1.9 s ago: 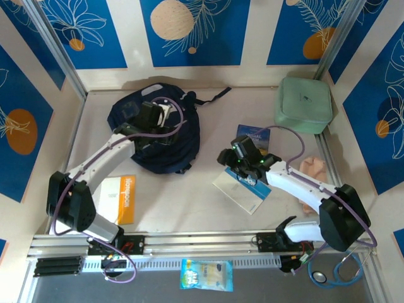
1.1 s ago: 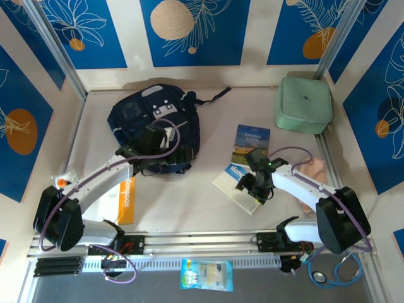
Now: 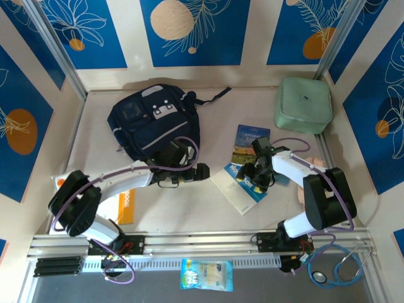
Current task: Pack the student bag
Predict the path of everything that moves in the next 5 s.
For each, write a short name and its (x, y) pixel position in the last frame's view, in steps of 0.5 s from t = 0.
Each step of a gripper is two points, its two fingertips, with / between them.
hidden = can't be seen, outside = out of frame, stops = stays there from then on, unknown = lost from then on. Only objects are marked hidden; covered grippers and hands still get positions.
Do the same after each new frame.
blue and white notebook: (239, 188) (227, 193) (224, 194) (222, 194) (222, 194) (222, 193) (224, 191) (214, 170) (199, 131) (198, 120) (199, 123)
robot's left gripper: (188, 178)/(207, 175) (192, 184)/(210, 181) (196, 190)/(208, 188) (201, 190)/(208, 189) (202, 190)/(208, 189) (205, 188)/(210, 187) (213, 184)/(216, 183) (203, 165)/(203, 165) (187, 125)/(187, 125) (189, 116)/(189, 116) (187, 123)/(187, 123)
robot's right gripper: (241, 181)/(255, 189) (226, 194)/(240, 202) (229, 183)/(241, 190) (225, 187)/(237, 193) (226, 187)/(237, 193) (226, 187)/(237, 193) (227, 187)/(238, 193) (227, 167)/(240, 175) (215, 137)/(223, 148) (211, 133)/(215, 144) (212, 129)/(213, 137)

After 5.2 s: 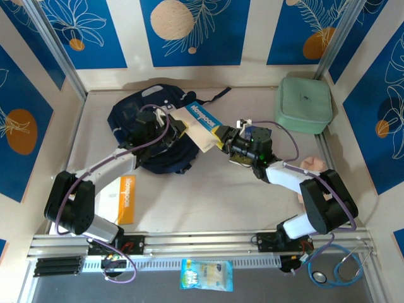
navy blue backpack: (157, 128) (157, 128) (157, 128) (155, 128) (155, 127) (164, 133) (172, 139) (175, 142) (179, 144) (175, 145) (168, 145)
blue and white notebook: (198, 126) (209, 129) (222, 135) (225, 140) (223, 142) (211, 146) (198, 151) (189, 146) (179, 141) hidden hidden
robot's left gripper: (186, 126)/(186, 126) (173, 139)/(184, 131) (161, 134)/(179, 139) (166, 137)/(177, 145) (169, 138)/(171, 140) (168, 119)/(168, 119) (178, 121)/(178, 121) (182, 116)/(182, 116) (183, 116)/(183, 116) (182, 119)/(182, 119) (171, 140)/(183, 144)
robot's right gripper: (213, 130)/(214, 136) (217, 137)/(217, 137) (233, 140)/(233, 140) (234, 144)/(234, 144) (236, 145)/(236, 146) (235, 142)/(235, 142) (210, 153)/(210, 153) (200, 138)/(200, 138) (183, 138)/(191, 145) (197, 141)/(207, 150) (233, 140)/(249, 151)

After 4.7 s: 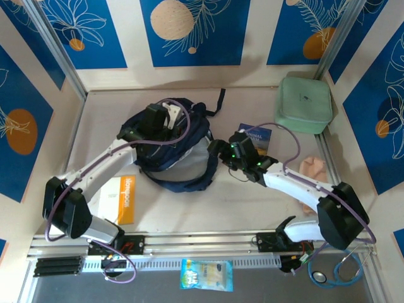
Animal Farm book: (251, 147) (251, 147) (248, 153) (244, 167) (242, 182) (243, 183) (240, 183) (239, 184) (239, 183) (240, 181) (236, 173)
robot's left gripper: (178, 130)/(178, 130) (168, 143)/(188, 148) (169, 142)/(189, 145) (184, 140)/(203, 141) (206, 154)/(223, 153) (219, 172)/(231, 169) (218, 175)/(228, 172) (221, 176)/(229, 173) (225, 172)/(230, 170) (229, 173)/(234, 171) (229, 171)/(230, 171)
robot's right gripper: (212, 147)/(225, 155) (234, 132)/(250, 141) (233, 135)/(248, 144) (225, 159)/(240, 168) (239, 154)/(253, 166) (250, 170)/(261, 178) (246, 181)/(258, 190) (247, 181)/(258, 191) (247, 182)/(258, 191) (247, 181)/(257, 190) (245, 177)/(255, 186)

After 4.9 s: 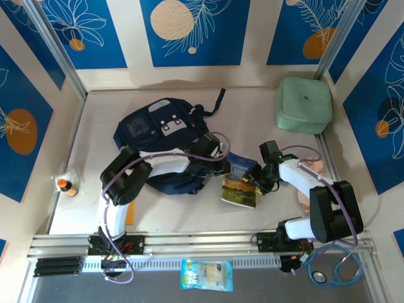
Animal Farm book: (241, 180) (220, 145) (206, 121) (205, 113) (205, 114) (219, 122) (239, 128) (241, 134) (242, 138) (244, 141) (234, 146)
robot's left gripper: (229, 173)/(230, 173) (214, 147)/(215, 147) (193, 119)/(194, 118) (193, 113)/(193, 112) (193, 114)/(193, 113) (181, 127)/(192, 117) (172, 142)/(192, 150) (177, 157)/(185, 164) (178, 157)/(184, 164) (180, 156)/(181, 156) (178, 130)/(178, 130)
robot's right gripper: (246, 180)/(256, 189) (238, 152)/(249, 164) (227, 135)/(232, 149) (216, 124)/(218, 139) (214, 124)/(215, 131) (225, 131)/(225, 133) (244, 136)/(245, 137) (247, 142)/(247, 144) (247, 145)/(248, 147) (249, 145)/(250, 147) (241, 152)/(242, 154)

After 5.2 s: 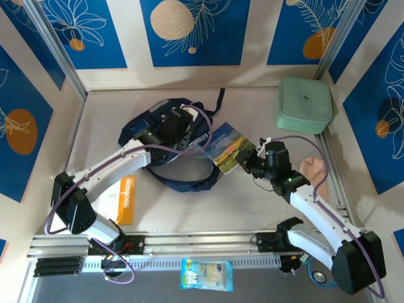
navy blue backpack: (172, 144) (175, 144) (179, 145) (181, 147) (181, 147) (181, 147) (181, 147) (181, 147) (181, 147) (185, 144) (203, 128)
Animal Farm book: (227, 148) (210, 152) (199, 140) (203, 143) hidden hidden hidden hidden hidden hidden hidden
robot's left gripper: (181, 128)/(181, 128) (186, 128)/(186, 128) (186, 125)/(186, 125) (186, 125)/(186, 125) (187, 125)/(187, 125) (187, 125)/(187, 125) (186, 124)/(187, 124) (197, 146)/(203, 149) (158, 148)/(180, 145) (162, 154)/(181, 149) (174, 139)/(192, 135)
robot's right gripper: (236, 155)/(237, 157) (218, 158)/(219, 159) (206, 146)/(207, 147) (212, 148)/(213, 149) (199, 145)/(200, 146) (182, 140)/(187, 147) (201, 143)/(209, 154) (231, 141)/(244, 151) (226, 143)/(241, 151) stops

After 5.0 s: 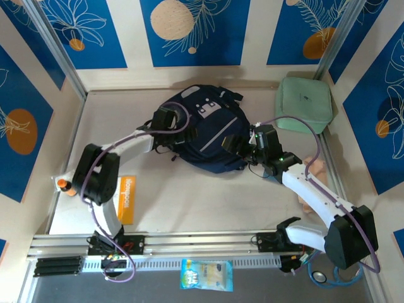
orange and white notebook: (117, 200) (117, 200) (122, 200) (143, 191) (156, 184) (156, 184) (156, 184) (157, 182) (158, 181) (158, 181) (153, 174)
robot's left gripper: (175, 139)/(193, 134) (126, 180)/(147, 172) (129, 198)/(148, 187) (154, 186)/(168, 171) (158, 171)/(171, 156) (134, 181)/(146, 174) (135, 185)/(146, 180) (137, 187)/(148, 181) (141, 185)/(149, 180) (146, 181)/(154, 176) (145, 178)/(145, 178)
robot's right gripper: (226, 143)/(241, 151) (214, 147)/(230, 153) (209, 146)/(226, 151) (208, 147)/(224, 152) (194, 156)/(210, 160) (162, 165)/(171, 166) (164, 175)/(173, 176) (165, 177)/(174, 177) (165, 177)/(174, 177) (165, 177)/(174, 177) (167, 175)/(177, 175)

